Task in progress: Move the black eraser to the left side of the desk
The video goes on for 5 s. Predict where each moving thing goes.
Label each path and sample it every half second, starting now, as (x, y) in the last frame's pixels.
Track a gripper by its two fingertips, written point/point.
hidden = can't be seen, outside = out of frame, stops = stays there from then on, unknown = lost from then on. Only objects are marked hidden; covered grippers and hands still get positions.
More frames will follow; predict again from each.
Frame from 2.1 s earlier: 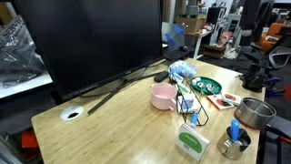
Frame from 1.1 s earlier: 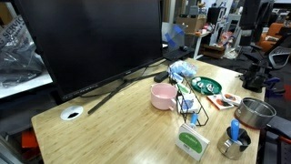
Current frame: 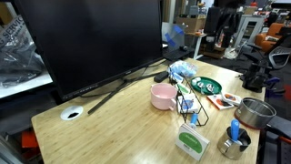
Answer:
gripper: (223, 47)/(210, 50) (218, 48)/(204, 51) (216, 46)/(202, 49) (195, 39)/(177, 39) (177, 50)/(159, 49) (175, 49)/(157, 48) (175, 49)/(157, 48) (175, 50)/(157, 49) (172, 53)/(155, 51) (166, 63)/(152, 60) (162, 69)/(149, 66)

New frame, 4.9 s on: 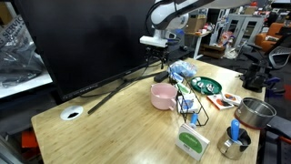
black eraser: (161, 77) (161, 77) (161, 77) (161, 77) (162, 76) (163, 77) (163, 77) (160, 72) (153, 62) (143, 54) (132, 54)
gripper: (162, 69)/(149, 65) (164, 72)/(153, 68) (168, 75)/(157, 73) (166, 78)/(156, 75) (166, 79)/(156, 76) (166, 79)/(156, 76) (167, 79)/(158, 77) (165, 78)/(159, 77) (157, 67)/(151, 65) (145, 55)/(138, 53) (135, 55)/(125, 53)

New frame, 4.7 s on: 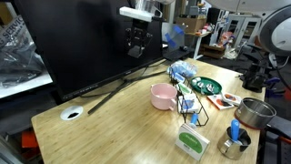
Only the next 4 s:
black eraser: (136, 51) (129, 58) (128, 62) (126, 70) (123, 83) (128, 92) (132, 103) (133, 115) (135, 124)
gripper: (140, 54)/(132, 51) (132, 60)/(122, 58) (134, 65)/(123, 65) (133, 68)/(121, 68) (129, 86)/(117, 88) (138, 96)/(126, 99) (138, 97)/(127, 101) (139, 117)/(128, 122) (141, 120)/(125, 126)

